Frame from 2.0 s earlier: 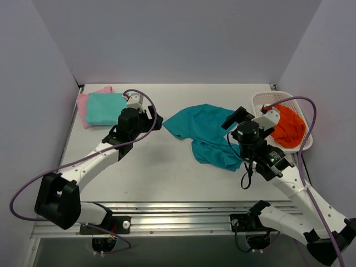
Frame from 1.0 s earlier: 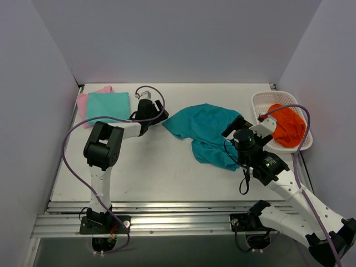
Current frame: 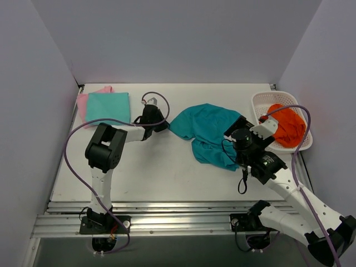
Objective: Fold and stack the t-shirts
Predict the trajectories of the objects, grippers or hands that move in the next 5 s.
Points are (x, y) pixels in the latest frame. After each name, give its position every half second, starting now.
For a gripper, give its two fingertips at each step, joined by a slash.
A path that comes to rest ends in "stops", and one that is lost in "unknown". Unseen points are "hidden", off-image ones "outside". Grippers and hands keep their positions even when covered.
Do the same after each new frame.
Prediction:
teal t-shirt: (209, 135) (184, 131) (175, 130) (174, 131) (174, 131) (174, 131) (186, 136) (193, 146) (188, 155) (183, 164) (183, 152)
left gripper: (167, 124)/(169, 126) (139, 113)/(140, 115) (137, 118)/(139, 120) (138, 118)/(140, 121) (139, 119)/(141, 121) (139, 119)/(141, 121) (130, 106)/(131, 108) (125, 98)/(126, 100) (135, 94)/(137, 97) (145, 91)/(147, 93) (152, 96)/(153, 97)
right gripper: (224, 134)/(242, 116) (221, 141)/(237, 123) (212, 146)/(223, 133) (197, 133)/(208, 118) (202, 133)/(210, 124) (209, 136)/(211, 134) (235, 125)/(236, 123) (251, 118)/(253, 116) (238, 113)/(240, 111) (225, 109)/(227, 107) (217, 111)/(219, 109)

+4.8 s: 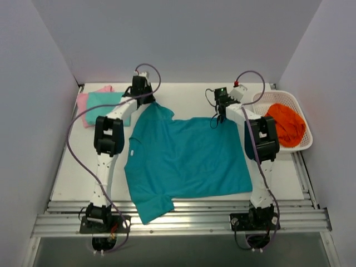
teal t-shirt: (182, 157) (185, 144) stops
left gripper: (154, 100)/(155, 101) (149, 90)/(150, 91) (141, 72)/(147, 85) (131, 60)/(141, 80) (144, 100)/(155, 117) (141, 143)/(155, 160) (140, 169)/(155, 188) (145, 179)/(161, 199) (153, 185)/(167, 203) (151, 190)/(160, 203) (148, 195)/(154, 202)
right gripper: (217, 116)/(219, 114) (216, 102)/(218, 101) (220, 100)/(221, 99) (226, 99)/(229, 97) (219, 119)/(235, 104) (208, 152)/(224, 136) (204, 165)/(220, 149) (206, 163)/(223, 148) stops

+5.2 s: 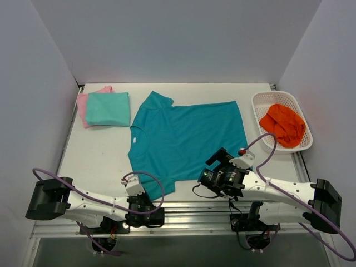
left gripper: (147, 196)/(151, 201) (140, 189)/(143, 192) (137, 177)/(139, 179) (141, 163)/(143, 165) (144, 151)/(146, 153) (145, 147)/(146, 149) (144, 146)/(146, 148) (144, 146)/(146, 148) (144, 145)/(145, 147) (142, 147)/(144, 149) (141, 144)/(142, 146)
right gripper: (206, 163)/(223, 148) (216, 161)/(234, 146) (215, 156)/(233, 140) (213, 153)/(231, 135) (220, 161)/(237, 144) (223, 167)/(239, 152) (226, 174)/(237, 161) (229, 176)/(236, 169) (230, 175)/(233, 174) (232, 174)/(234, 172) (235, 170)/(237, 169)

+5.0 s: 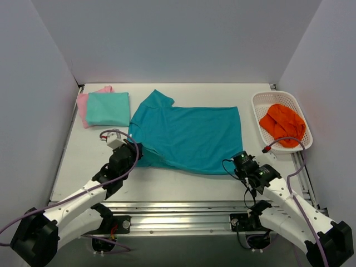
teal t-shirt: (185, 137) (185, 139) (185, 139) (185, 139) (185, 139) (185, 138) (185, 136) (185, 135) (184, 133) (184, 132) (183, 129)
left gripper: (141, 144)/(142, 146) (142, 144)/(144, 146) (144, 142)/(146, 145) (145, 142)/(147, 144) (146, 142)/(147, 144) (145, 142)/(147, 144) (141, 140)/(142, 143) (142, 141)/(144, 143) (144, 140)/(145, 143) (146, 136)/(148, 138) (146, 131)/(148, 134)
right gripper: (235, 170)/(237, 169) (230, 158)/(240, 146) (225, 158)/(242, 140) (224, 168)/(241, 152) (227, 171)/(240, 159) (235, 173)/(237, 171) (237, 164)/(239, 162) (235, 157)/(237, 155) (232, 147)/(234, 145) (230, 143)/(232, 141) (224, 136)/(236, 125)

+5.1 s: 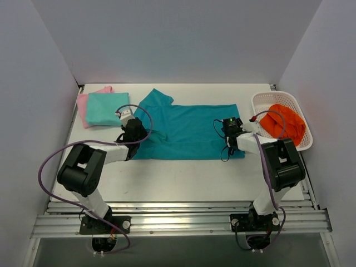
left gripper: (146, 131)/(148, 133) (136, 89)/(146, 106) (133, 67)/(145, 83) (139, 76)/(151, 90) (149, 77)/(159, 91) (153, 82)/(161, 94) (147, 91)/(151, 96) (145, 94)/(147, 97) stops
right gripper: (224, 135)/(236, 122) (221, 111)/(239, 97) (220, 96)/(239, 80) (217, 104)/(234, 88) (216, 106)/(232, 90) (218, 105)/(233, 90) (222, 101)/(235, 88) (224, 98)/(236, 86) (223, 96)/(233, 86) (225, 99)/(232, 93) (227, 102)/(229, 101)

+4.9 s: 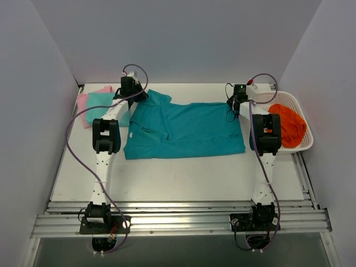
teal t-shirt: (182, 128) (182, 128) (182, 126) (183, 132) (184, 137) (184, 139) (187, 140) stops
left gripper: (147, 94)/(149, 97) (146, 95)/(148, 97) (144, 89)/(145, 92) (143, 101)/(144, 103) (144, 114)/(145, 116) (147, 126)/(148, 131) (162, 116)/(156, 134) (145, 104)/(149, 124) (143, 108)/(151, 126) (141, 108)/(150, 126) (139, 110)/(147, 128)
right gripper: (227, 102)/(229, 101) (227, 102)/(229, 101) (227, 99)/(230, 98) (230, 111)/(232, 109) (232, 124)/(234, 123) (230, 135)/(233, 132) (228, 127)/(239, 117) (228, 114)/(242, 100) (226, 115)/(240, 101) (222, 118)/(235, 104) (220, 118)/(234, 104)

